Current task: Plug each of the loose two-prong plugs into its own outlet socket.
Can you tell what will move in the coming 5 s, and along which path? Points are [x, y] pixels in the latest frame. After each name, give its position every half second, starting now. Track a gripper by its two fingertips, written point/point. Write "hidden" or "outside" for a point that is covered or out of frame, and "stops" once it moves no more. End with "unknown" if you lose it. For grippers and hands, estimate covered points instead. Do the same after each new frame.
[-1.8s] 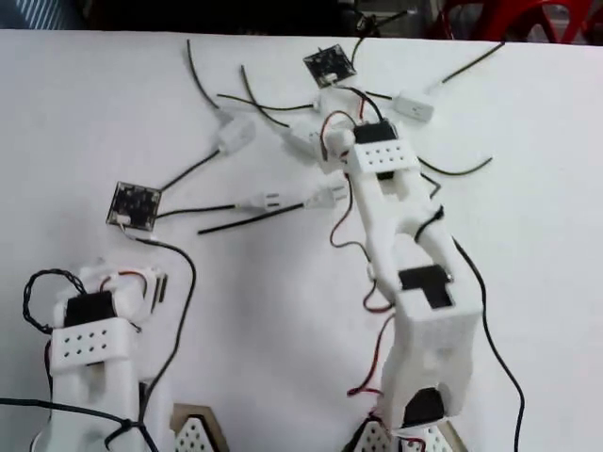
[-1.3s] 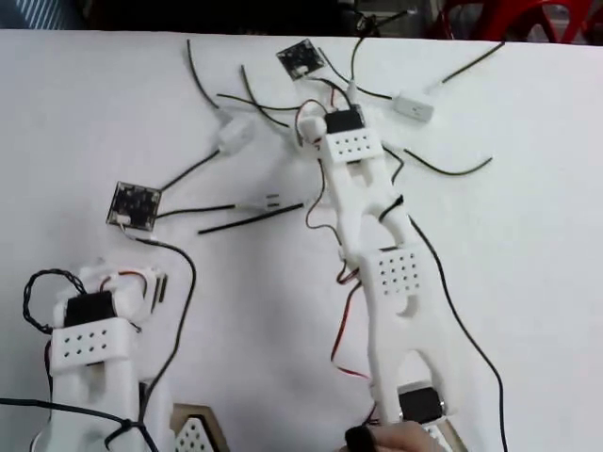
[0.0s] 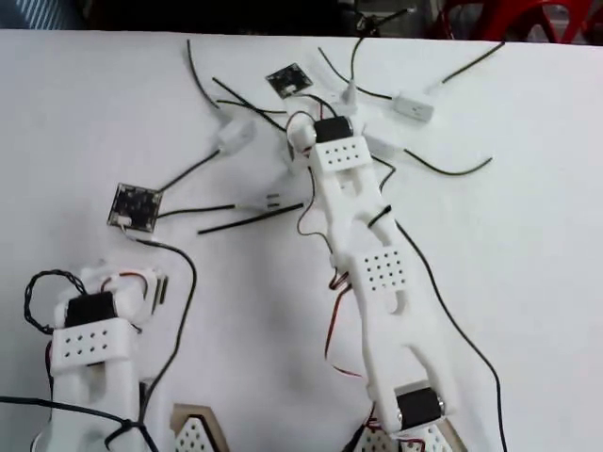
white outlet socket with black cord: [301, 147] [311, 145] [322, 143] [326, 142] [325, 142] [322, 143] [317, 150] [311, 161] [303, 169] hidden hidden
left gripper: [151, 289]/[160, 290] [151, 288]/[160, 289] [151, 288]/[160, 288] [151, 287]/[160, 288] [151, 288]/[160, 289] [151, 289]/[161, 290] [152, 289]/[161, 290] [152, 289]/[161, 290] [147, 286]/[157, 287] [131, 282]/[141, 282] [110, 271]/[127, 268]
right gripper: [294, 162]/[318, 141] [305, 159]/[328, 139] [316, 156]/[339, 136] [317, 158]/[340, 137] [313, 162]/[335, 142] [309, 163]/[330, 143] [307, 167]/[325, 148] [304, 173]/[321, 156] [293, 194]/[310, 176] [270, 250]/[286, 230] [266, 263]/[287, 238]

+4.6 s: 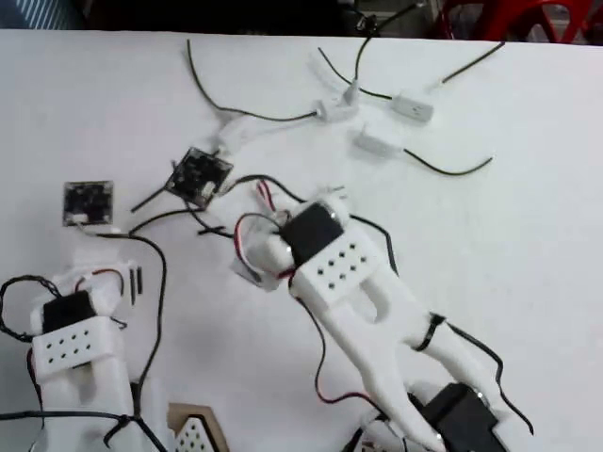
left gripper: [127, 282]/[138, 281] [106, 269]/[124, 264] [96, 265]/[124, 257] [94, 266]/[130, 256] stops
right gripper: [266, 262]/[282, 241] [266, 263]/[288, 237] [308, 230]/[334, 209] [358, 182]/[389, 170] [366, 161]/[395, 149] [366, 156]/[389, 141] [368, 154]/[386, 137] [359, 157]/[377, 140] [313, 204]/[330, 186] [277, 299]/[290, 278] [267, 328]/[279, 307]

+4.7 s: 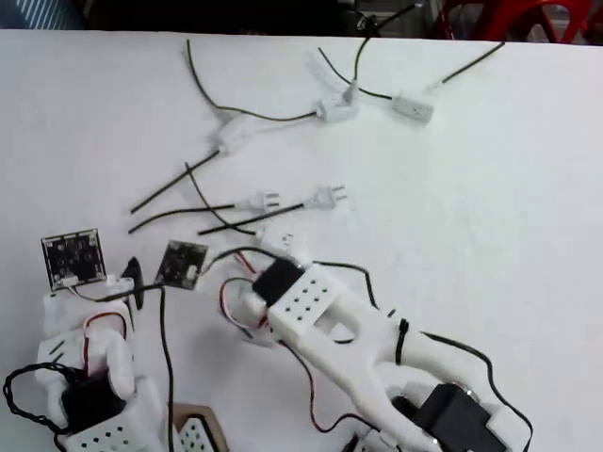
white two-prong plug with black cord: [258, 202] [258, 202] [258, 202] [258, 202] [258, 202] [258, 202] hidden hidden [255, 203] [264, 212] [265, 216]
right gripper: [269, 326]/[282, 304] [266, 330]/[278, 309] [267, 328]/[283, 304] [274, 300]/[293, 275] [282, 273]/[304, 246] [269, 245]/[293, 218] [248, 226]/[270, 200] [245, 218]/[265, 195] [249, 213]/[268, 194] [258, 219]/[276, 200] [259, 222]/[276, 205]

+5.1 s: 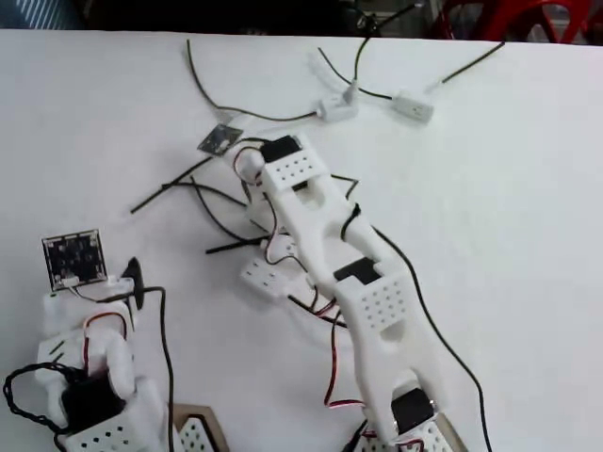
white two-prong plug with black cord: [266, 217] [268, 213] [270, 209] [272, 207] [276, 208] [276, 207] hidden [251, 249] [243, 264] [256, 242] [257, 248]
left gripper: [97, 266]/[134, 257] [97, 266]/[134, 257] [97, 266]/[134, 257] [97, 266]/[134, 257] [97, 266]/[134, 257] [97, 265]/[134, 256] [95, 262]/[137, 252] [121, 239]/[173, 236] [171, 221]/[228, 237] [161, 221]/[221, 235] [170, 219]/[230, 237]
right gripper: [259, 222]/[276, 206] [261, 219]/[277, 204] [264, 216]/[278, 202] [267, 214]/[280, 201] [269, 214]/[282, 202] [268, 215]/[281, 203] [263, 224]/[275, 213] [250, 240]/[264, 230] [233, 266]/[248, 254] [245, 243]/[261, 231] [244, 253]/[260, 240]

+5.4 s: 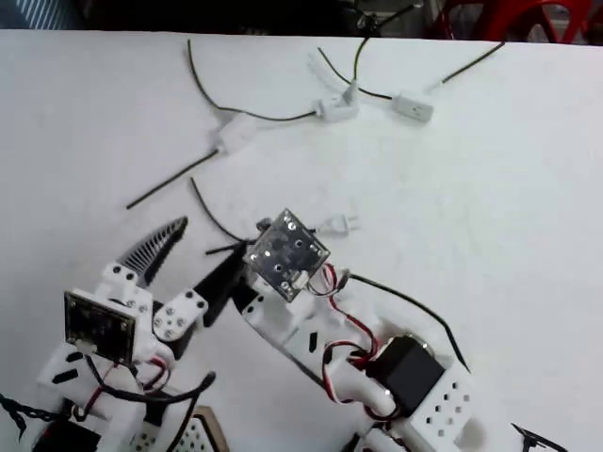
white outlet socket with black cord: hidden [264, 279] [264, 279] [264, 279] [264, 279] [264, 279] [264, 279] [263, 286] [261, 291] [260, 292] [270, 293]
white two-prong plug with black cord: [253, 268] [289, 243] [358, 201] [389, 184] stops
left gripper: [187, 218]/[245, 242] [179, 222]/[235, 246] [200, 247]/[239, 278] [233, 266]/[244, 314] [246, 269]/[244, 323] [251, 258]/[253, 309] [253, 258]/[255, 308] [252, 265]/[261, 313] [256, 270]/[273, 315] [250, 269]/[260, 317] [254, 272]/[264, 321]
right gripper: [237, 278]/[253, 265] [276, 239]/[294, 232] [346, 188]/[365, 191] [379, 170]/[396, 176] stops

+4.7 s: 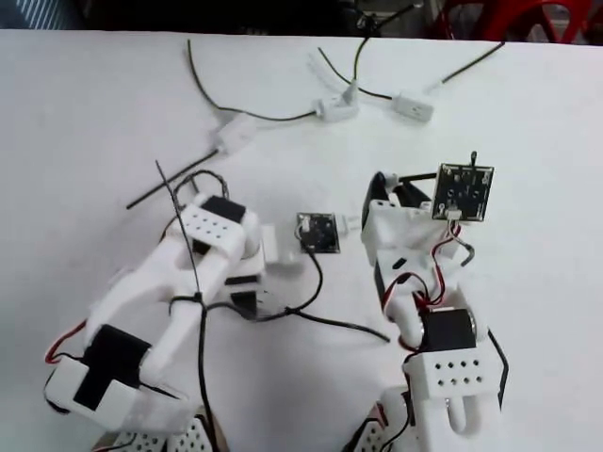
white outlet socket with black cord: [260, 292] [277, 294] [291, 296] [290, 298] [289, 299] [289, 299] hidden hidden hidden [303, 297] [303, 297]
white two-prong plug with black cord: [389, 185] [389, 185] [385, 190] [363, 217] [309, 266] [282, 298] [279, 283] [282, 281] [316, 252] [377, 211] [416, 205]
left gripper: [244, 266]/[248, 317] [260, 276]/[275, 324] [264, 280]/[291, 322] [217, 261]/[260, 287] [158, 265]/[212, 270] [143, 284]/[194, 286] [144, 289]/[196, 293] [144, 289]/[196, 293] [165, 285]/[213, 300] [214, 278]/[251, 314] [260, 277]/[284, 319]
right gripper: [379, 171]/[397, 178] [379, 171]/[397, 178] [374, 178]/[393, 184] [352, 208]/[372, 211] [298, 265]/[318, 259] [270, 299]/[288, 291] [267, 282]/[285, 276] [270, 280]/[289, 274] [306, 249]/[324, 247] [367, 205]/[385, 210] [407, 197]/[423, 206]

